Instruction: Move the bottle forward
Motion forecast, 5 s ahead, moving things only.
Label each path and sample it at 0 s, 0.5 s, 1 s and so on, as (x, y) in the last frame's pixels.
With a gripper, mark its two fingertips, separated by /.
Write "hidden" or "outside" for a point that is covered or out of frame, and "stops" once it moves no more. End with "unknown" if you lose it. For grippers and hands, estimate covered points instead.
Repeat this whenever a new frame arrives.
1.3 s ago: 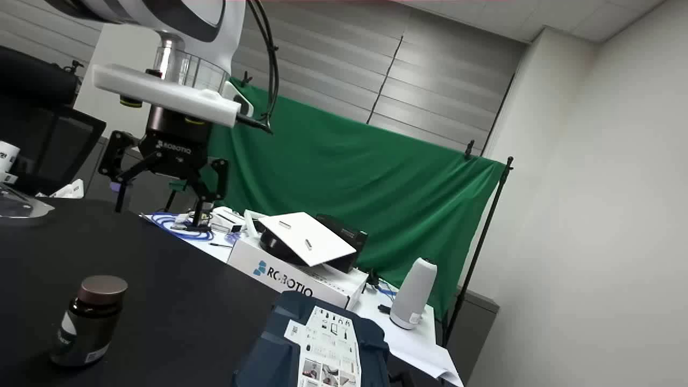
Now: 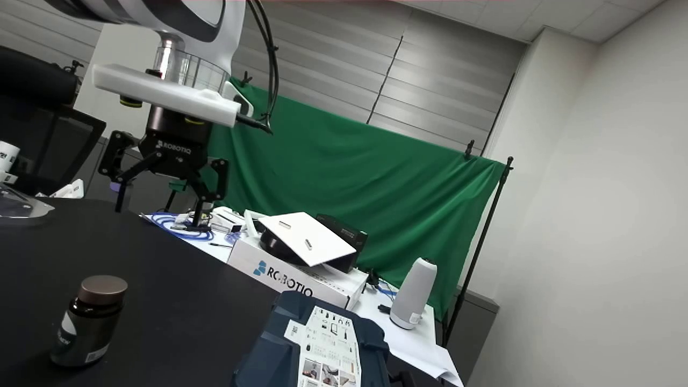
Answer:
dark bottle with brown cap: (89, 322) (89, 322) (89, 322) (89, 322) (89, 322) (89, 322) (89, 322) (93, 322) (102, 314) (121, 282) (143, 241)
gripper: (195, 224)/(127, 211) (179, 231)/(113, 219) (158, 251)/(90, 239) (157, 265)/(90, 253) (148, 273)/(81, 261) (143, 283)/(76, 271) (141, 290)/(73, 277) (140, 292)/(78, 281) (134, 292)/(93, 285) (154, 256)/(117, 250) (170, 217)/(138, 212)

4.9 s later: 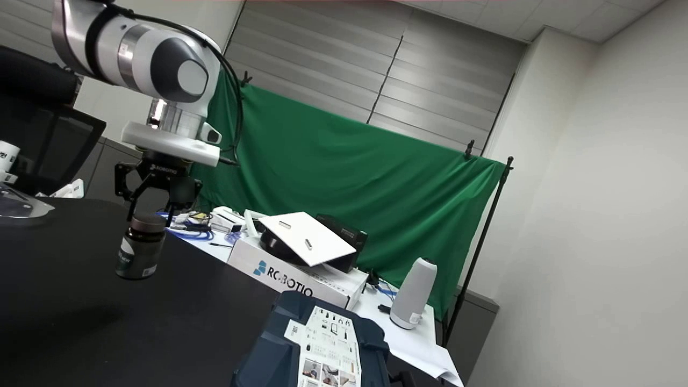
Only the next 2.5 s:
gripper: (166, 225)/(133, 220) (164, 210)/(133, 205) (163, 213)/(133, 208) (177, 225)/(149, 221) (175, 229)/(149, 227) (169, 230)/(144, 228)

